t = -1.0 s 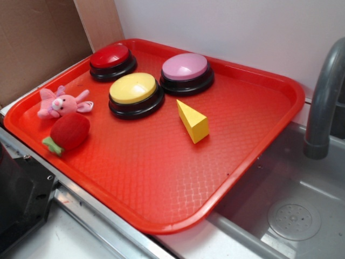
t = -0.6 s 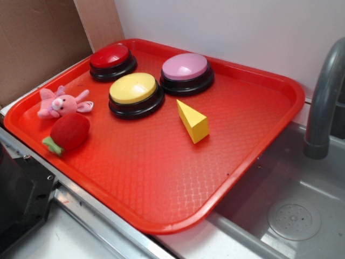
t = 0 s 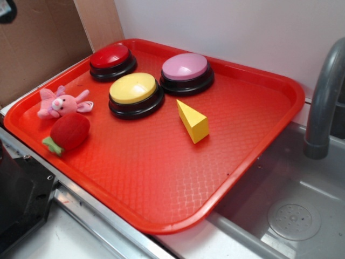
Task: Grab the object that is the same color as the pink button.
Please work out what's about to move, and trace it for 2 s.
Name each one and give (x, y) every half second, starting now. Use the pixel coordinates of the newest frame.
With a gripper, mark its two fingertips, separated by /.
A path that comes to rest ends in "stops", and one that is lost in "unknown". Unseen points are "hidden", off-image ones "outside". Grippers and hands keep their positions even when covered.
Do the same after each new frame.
robot's right gripper: (4, 20)/(17, 25) (25, 43)/(30, 56) (54, 77)/(56, 93) (55, 98)/(59, 116) (60, 110)/(66, 123)

